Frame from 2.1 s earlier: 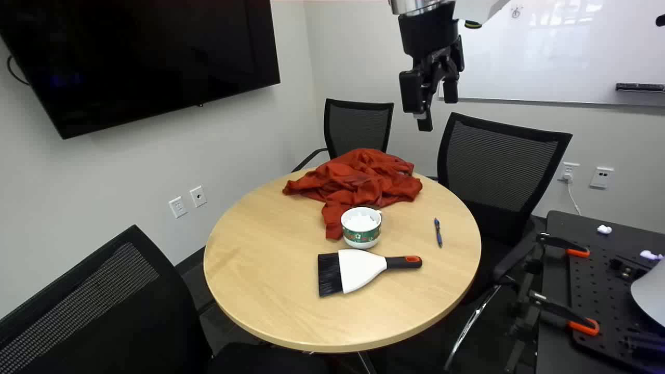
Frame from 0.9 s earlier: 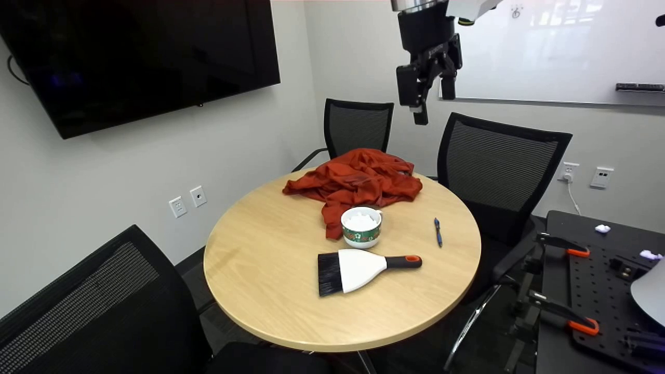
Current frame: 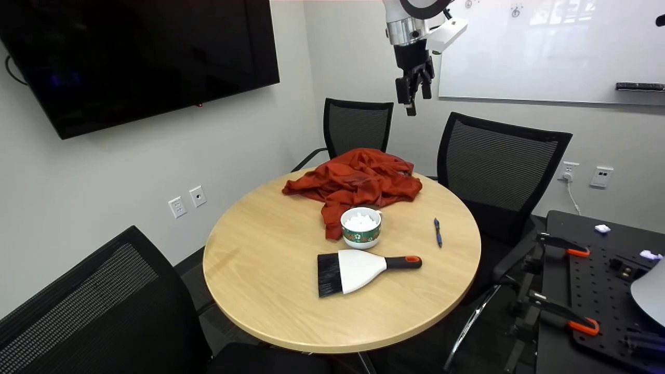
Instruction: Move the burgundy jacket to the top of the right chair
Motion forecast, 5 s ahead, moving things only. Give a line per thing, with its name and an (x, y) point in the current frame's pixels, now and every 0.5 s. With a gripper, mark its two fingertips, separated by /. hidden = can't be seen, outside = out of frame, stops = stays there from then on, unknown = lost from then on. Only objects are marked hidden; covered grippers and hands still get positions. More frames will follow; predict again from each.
gripper: (425, 99)/(411, 115) (424, 101)/(410, 117) (428, 125)/(412, 138) (429, 139)/(414, 149) (430, 147)/(412, 154) (430, 163)/(409, 164) (427, 168)/(407, 167) (428, 167)/(407, 164) (420, 169)/(400, 163) (414, 176)/(395, 169) (402, 180)/(392, 176)

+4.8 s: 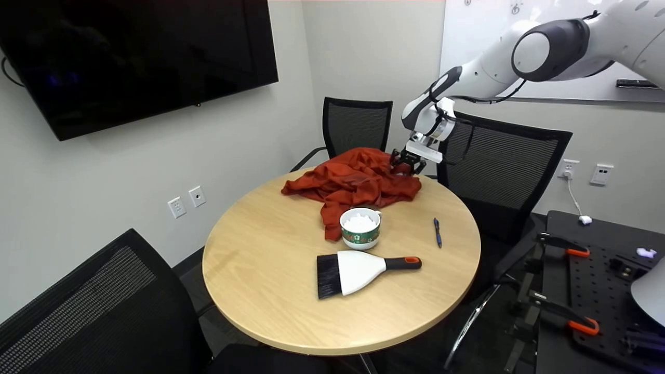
burgundy jacket: (356, 184) (356, 183) (357, 182) (370, 176) (400, 161) (417, 156) (429, 145) (457, 126) (485, 106) (505, 103) (511, 118)
gripper: (407, 179)/(392, 174) (397, 179)/(393, 177) (397, 174)/(395, 173) (416, 143)/(413, 142) (444, 104)/(441, 103) (456, 102)/(452, 102) (461, 76)/(458, 75) (488, 21)/(484, 20) outside outside (538, 25)/(534, 24)

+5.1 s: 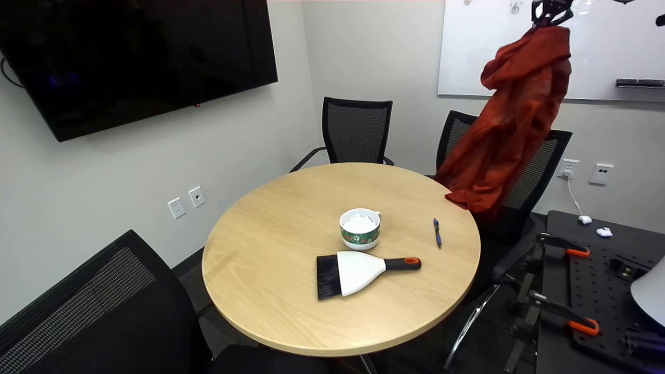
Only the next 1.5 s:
burgundy jacket: (511, 123) (505, 148) (499, 160) (492, 172)
gripper: (535, 36)/(531, 35) (543, 62)/(539, 62) (552, 64)/(535, 64) (533, 53)/(507, 51)

